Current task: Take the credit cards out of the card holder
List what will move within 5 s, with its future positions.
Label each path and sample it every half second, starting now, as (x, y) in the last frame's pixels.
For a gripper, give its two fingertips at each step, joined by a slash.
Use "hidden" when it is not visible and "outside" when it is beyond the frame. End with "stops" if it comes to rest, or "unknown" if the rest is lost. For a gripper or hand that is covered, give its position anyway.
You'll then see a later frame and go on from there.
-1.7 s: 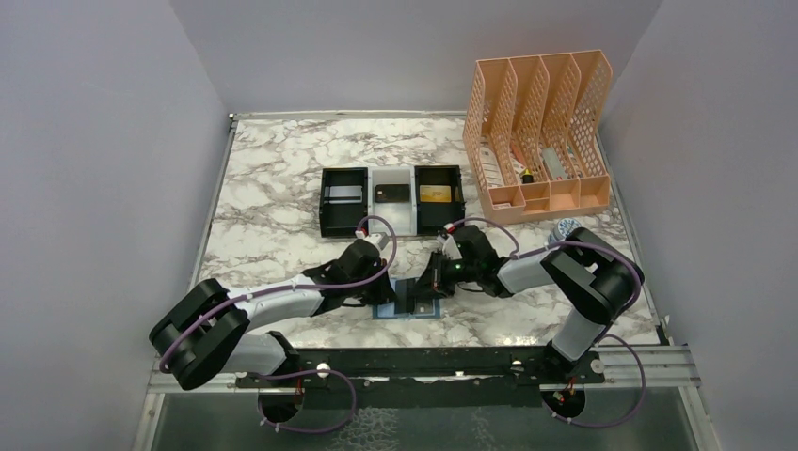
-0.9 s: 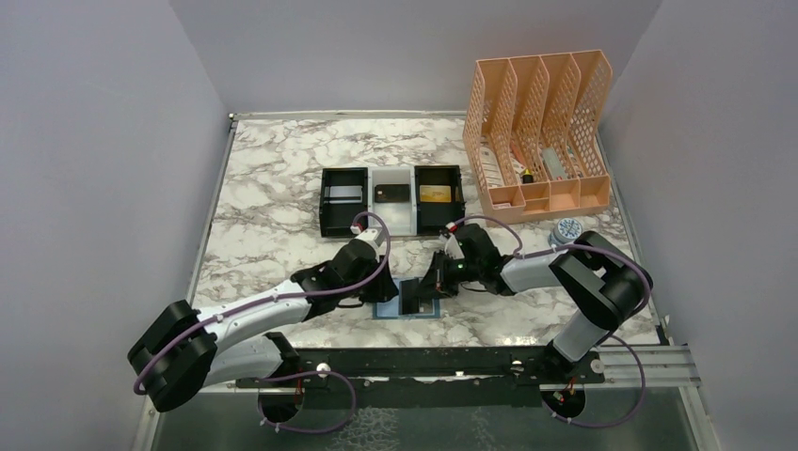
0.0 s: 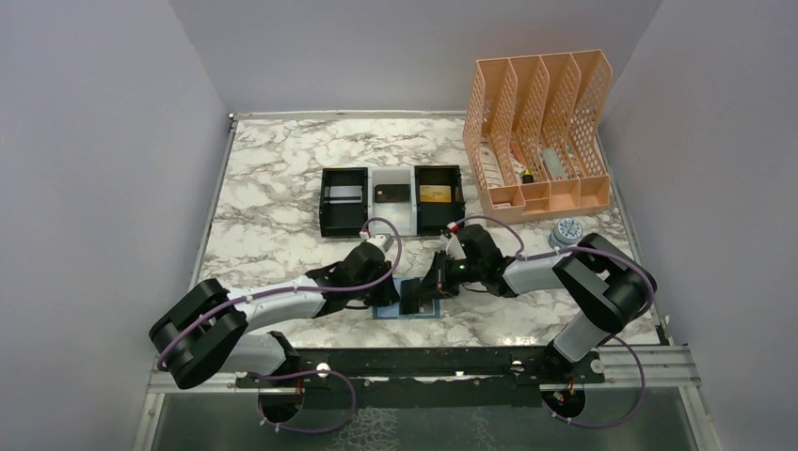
black credit card: (411, 295) (415, 289) (415, 271) (406, 210) (397, 193) hidden hidden hidden hidden hidden (395, 192)
robot's left gripper: (395, 297)/(398, 297) (387, 295)/(394, 295) (362, 265)/(396, 268) (297, 230)/(335, 225) (281, 233)/(320, 225) (274, 231)/(314, 222) (273, 232)/(313, 222) (273, 232)/(313, 222) (273, 232)/(313, 223) (274, 232)/(314, 223) (289, 232)/(327, 227)
robot's right gripper: (413, 294)/(414, 295) (420, 284)/(420, 284) (419, 275)/(420, 275) (411, 207)/(412, 206) (399, 188)/(400, 187) (398, 184)/(399, 183) (395, 184)/(395, 182) (395, 192)/(396, 188) (395, 195)/(397, 186) (394, 195)/(396, 187) (411, 199)/(421, 191)

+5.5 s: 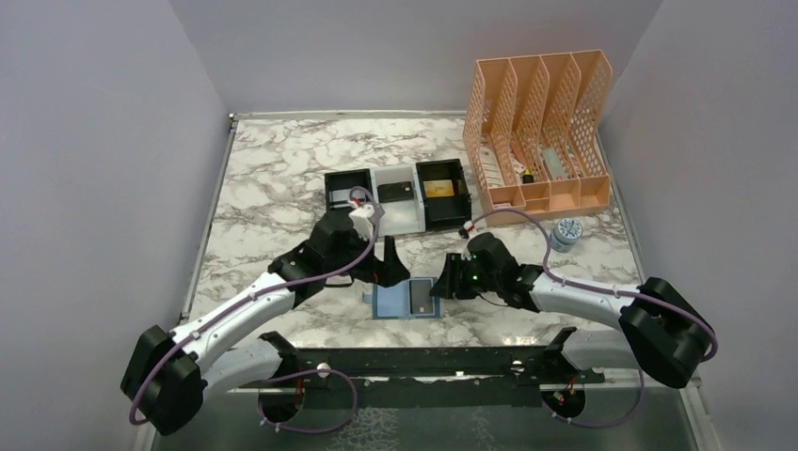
black credit card: (421, 297) (421, 297) (419, 297) (418, 297) (417, 298) (412, 298) (410, 298) (407, 298) stops
robot's left gripper: (383, 264)/(408, 271) (401, 287)/(417, 289) (406, 292)/(414, 293) (407, 294)/(408, 294) (405, 292)/(405, 292) (399, 293)/(408, 292) (402, 293)/(403, 293) (396, 292)/(397, 292) (392, 295)/(399, 294) (397, 297)/(397, 297) (391, 297)/(391, 297)
robot's right gripper: (431, 291)/(441, 291) (428, 295)/(432, 295) (428, 298)/(432, 299) (427, 297)/(431, 297) (425, 296)/(428, 296) (421, 296)/(424, 296) stops

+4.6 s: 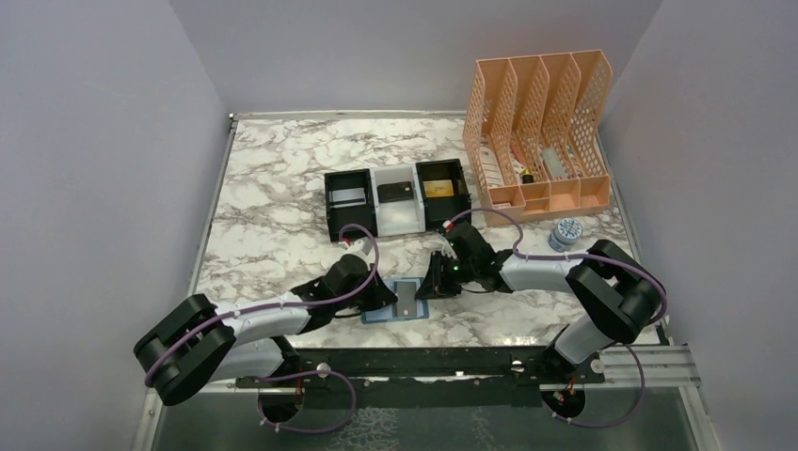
black credit card: (405, 299) (400, 300) (399, 300) (397, 300) (395, 300) (393, 300) (391, 300) (390, 299) (389, 299) (377, 284) (380, 277)
robot's left gripper: (396, 297)/(396, 297) (389, 298)/(389, 298) (388, 299)/(388, 299) (385, 298)/(385, 298) (384, 298)/(385, 298) (383, 299)/(388, 297) (384, 300)/(386, 299) (385, 298)/(385, 298) (387, 299)/(388, 299) (375, 285)/(375, 285) (378, 276)/(378, 276)
robot's right gripper: (417, 295)/(421, 296) (417, 295)/(420, 295) (405, 295)/(410, 295) (405, 298)/(411, 299) (404, 296)/(409, 296) (401, 298)/(406, 299) (398, 297)/(402, 298) (400, 295)/(404, 296) (401, 295)/(405, 296) (406, 290)/(411, 290) (419, 257)/(430, 256)

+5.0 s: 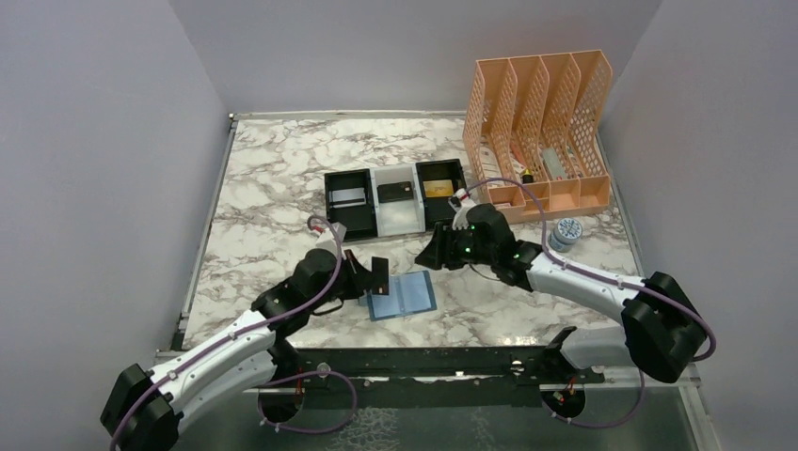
black credit card: (380, 277) (387, 268) (394, 260) (398, 255) (403, 250) (410, 237) (419, 202) (400, 197) hidden hidden hidden
robot's left gripper: (378, 276)/(378, 276) (386, 263)/(386, 263) (392, 261)/(392, 261) (393, 260)/(393, 260) (392, 262)/(394, 262) (371, 253)/(391, 252) (310, 231)/(347, 228) (282, 235)/(322, 229) stops
robot's right gripper: (418, 258)/(430, 256) (418, 259)/(426, 258) (410, 263)/(412, 262) (401, 260)/(401, 260) (399, 259)/(399, 259) (417, 236)/(417, 236) (420, 199)/(421, 198) (399, 189)/(400, 188) (396, 186)/(397, 184) (395, 186)/(397, 183) (394, 196)/(398, 185)

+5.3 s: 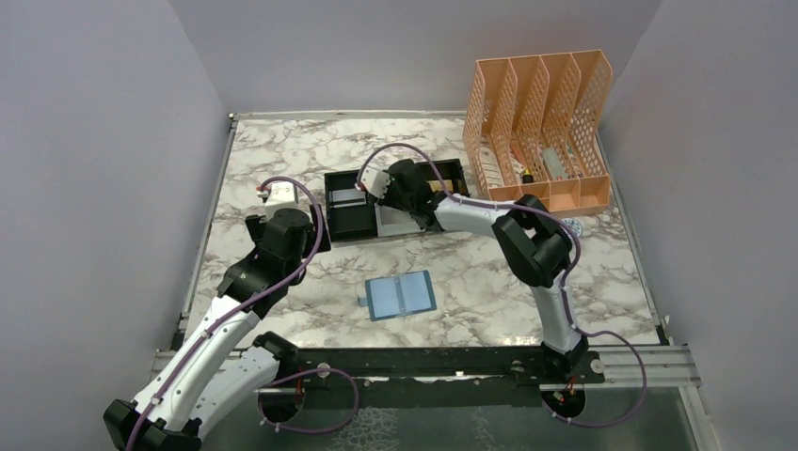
robot's left gripper: (277, 235)/(318, 228) (299, 237)/(338, 235) (375, 285)/(399, 287) (371, 297)/(390, 298) (376, 298)/(383, 299) stops
robot's right gripper: (394, 194)/(398, 184) (402, 196)/(411, 188) (422, 286)/(428, 286) (422, 292)/(426, 292) (413, 292)/(417, 293) (397, 289)/(402, 289) (401, 273)/(413, 271) (420, 288)/(426, 287) (413, 291)/(416, 291) (419, 281)/(435, 280) (417, 285)/(423, 285)

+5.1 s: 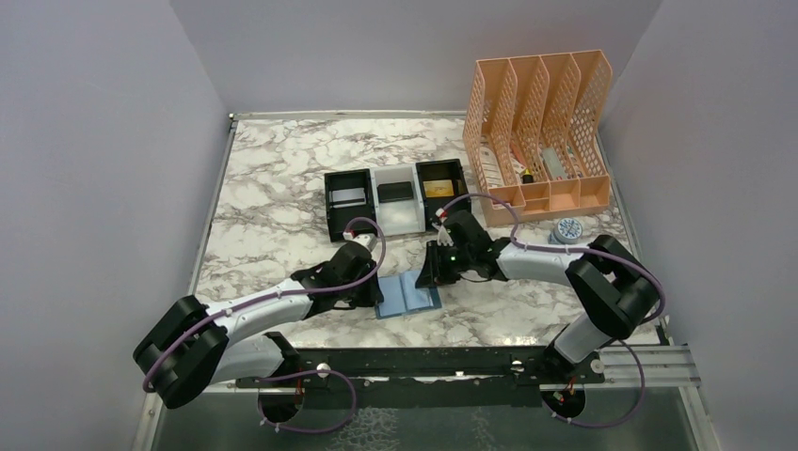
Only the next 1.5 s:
robot's left gripper: (378, 298)/(383, 298) (357, 273)/(390, 275) (296, 212)/(338, 205) unknown
robot's right gripper: (416, 285)/(420, 285) (436, 245)/(459, 243) (456, 187)/(496, 175) unknown

